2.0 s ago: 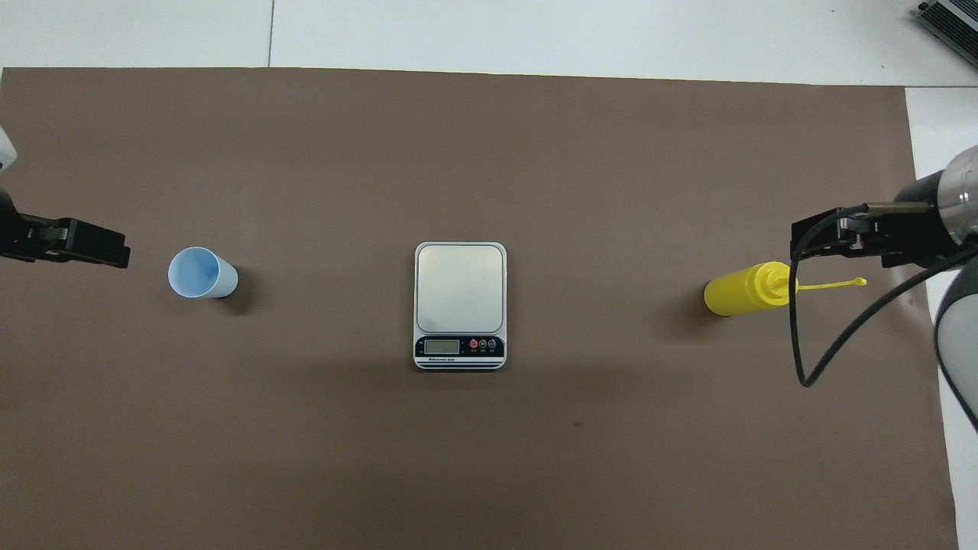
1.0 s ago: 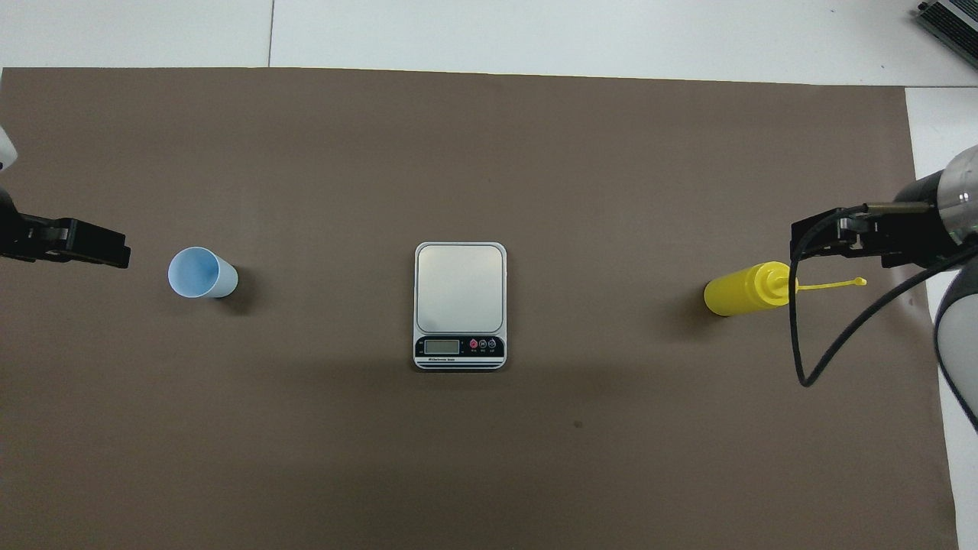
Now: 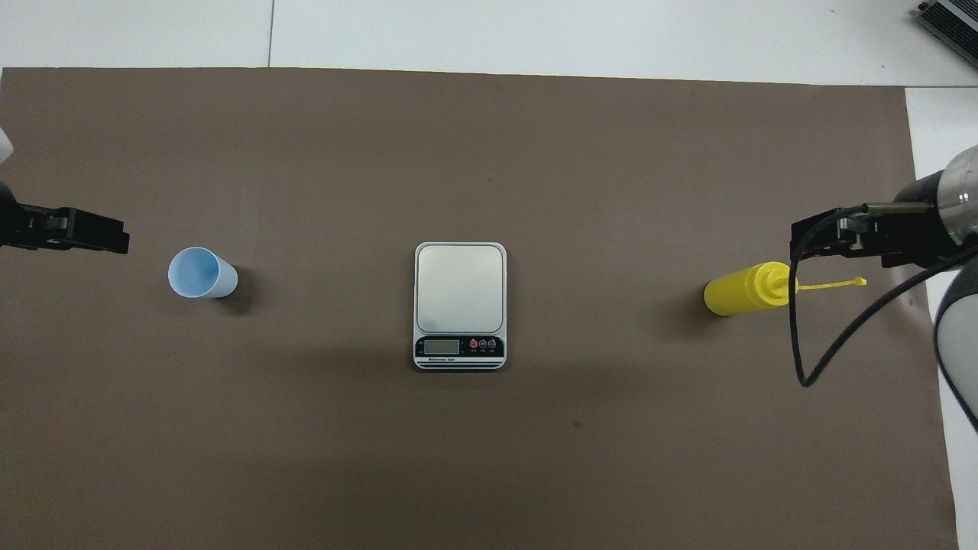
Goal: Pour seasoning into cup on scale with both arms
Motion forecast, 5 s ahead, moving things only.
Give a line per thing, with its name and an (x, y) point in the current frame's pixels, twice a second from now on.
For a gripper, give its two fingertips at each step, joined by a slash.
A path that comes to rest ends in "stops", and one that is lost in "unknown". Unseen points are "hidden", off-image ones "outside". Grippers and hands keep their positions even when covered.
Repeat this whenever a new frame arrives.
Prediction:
light blue cup: (202, 273) (202, 273) (202, 273) (202, 273) (205, 273) (198, 265) (186, 235) (294, 230) (415, 245) (466, 274) (464, 283)
robot's left gripper: (117, 241)/(31, 238) (136, 248)/(61, 250) (166, 257)/(104, 263) (186, 269)/(129, 278) (203, 272)/(153, 282) (178, 271)/(176, 271) (156, 238)/(154, 238) (276, 236)/(274, 237) (410, 253)/(408, 253) (444, 280)/(442, 280) (444, 288)/(442, 288)

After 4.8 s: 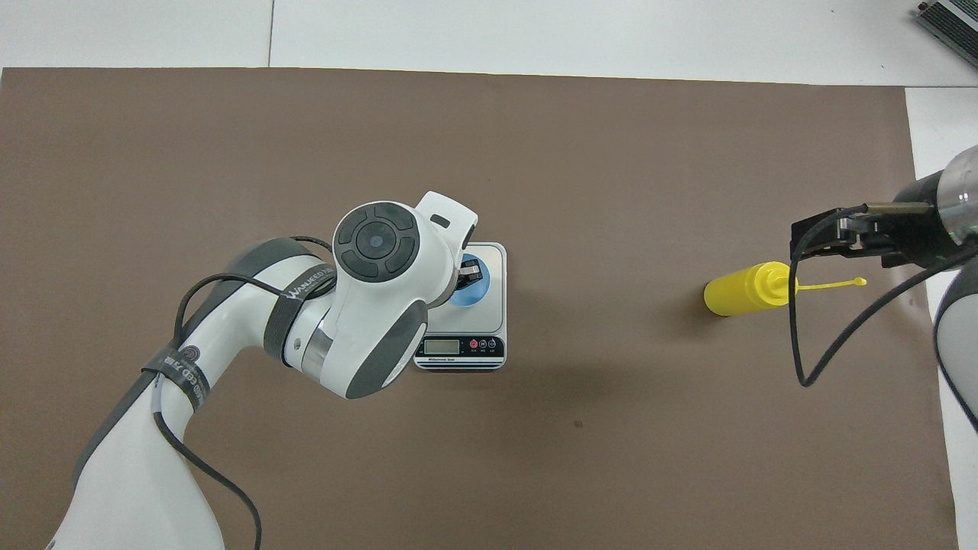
yellow squeeze bottle: (750, 289) (750, 289) (750, 289) (750, 289) (750, 289) (750, 289) (750, 288) (749, 287) (747, 288) (747, 280) (744, 244)
robot's left gripper: (444, 286)/(442, 286) (442, 292)/(440, 293) (459, 278)/(412, 293) (359, 237)/(295, 254) (247, 241)/(175, 247) (161, 247)/(88, 240) (111, 241)/(35, 230) (94, 244)/(11, 230) (107, 258)/(22, 247) (114, 248)/(29, 246) (111, 248)/(27, 243)
robot's right gripper: (882, 257)/(795, 250) (879, 260)/(793, 254) (924, 282)/(842, 278) (924, 300)/(863, 319) (889, 303)/(846, 331) (843, 293)/(811, 330) (793, 287)/(764, 325) (759, 267)/(728, 308) (756, 267)/(725, 307) (748, 267)/(728, 292) (744, 231)/(726, 254)

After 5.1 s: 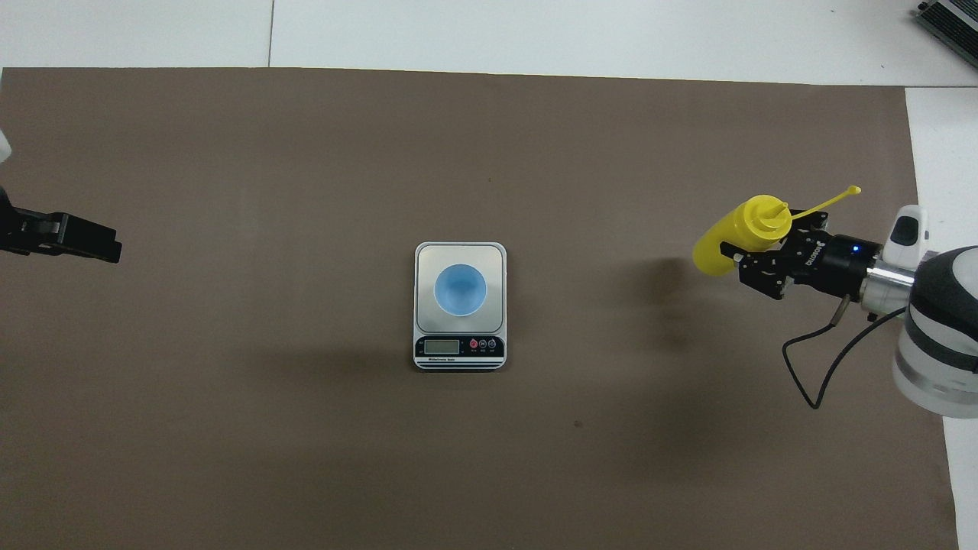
yellow squeeze bottle: (743, 234) (712, 210) (653, 221) (594, 237) (585, 232) (577, 227) (568, 224) (565, 232) (563, 239) (564, 243) (558, 247)
robot's right gripper: (740, 222)/(723, 245) (709, 200)/(689, 224) (658, 211)/(634, 236) (608, 225)/(585, 251) (589, 214)/(571, 245) (569, 209)/(560, 241) (559, 203)/(561, 235) (551, 211)/(563, 241) (551, 218)/(567, 246) (553, 221)/(568, 248) (545, 228)/(561, 254)

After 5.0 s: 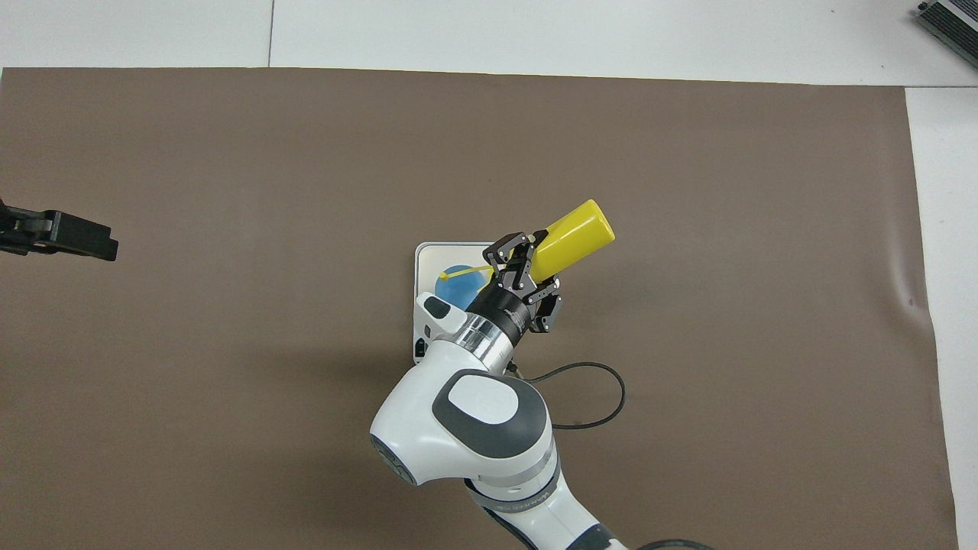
yellow squeeze bottle: (558, 247) (559, 245) (563, 242) (594, 234) (613, 230) (656, 228) (709, 226) (739, 229) (724, 243) (709, 257) (701, 266)
robot's right gripper: (546, 227)/(561, 254) (546, 224)/(561, 251) (548, 222)/(563, 250) (591, 210)/(590, 243) (647, 208)/(628, 239) (695, 217)/(673, 247) (746, 201)/(732, 235) (717, 223)/(707, 254) (698, 238)/(687, 267) (695, 248)/(683, 278) (709, 238)/(688, 289)

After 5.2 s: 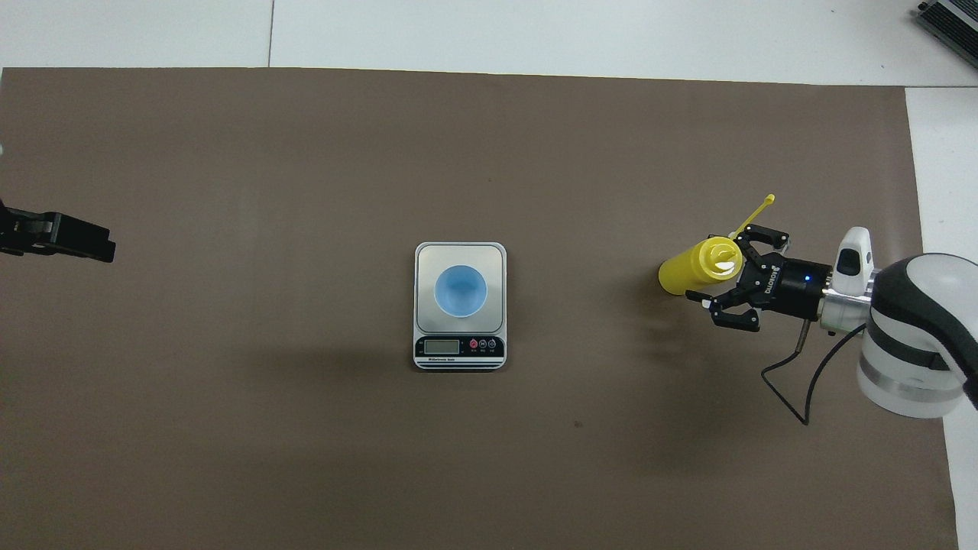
robot's right gripper: (712, 238)/(690, 288) (742, 254)/(723, 305) (797, 253)/(785, 308) (857, 193)/(848, 259) (866, 178)/(838, 245) (850, 182)/(791, 231) (847, 206)/(770, 226) (876, 224)/(790, 245) (912, 232)/(822, 249) outside/(883, 298) (962, 262)/(866, 260)

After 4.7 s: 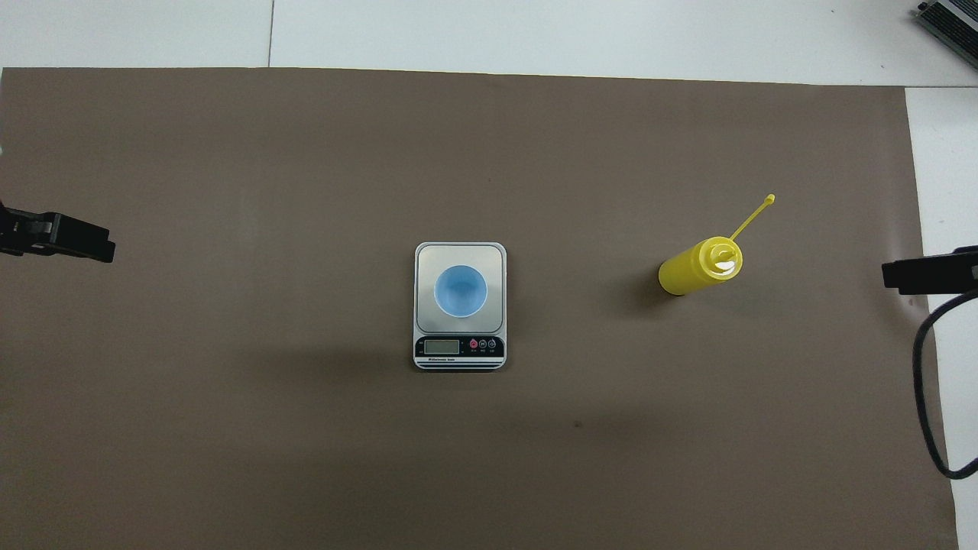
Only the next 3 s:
robot's right gripper: outside/(886, 277) (916, 253)/(828, 243) (900, 260)/(816, 246) (912, 269)/(827, 258) stops

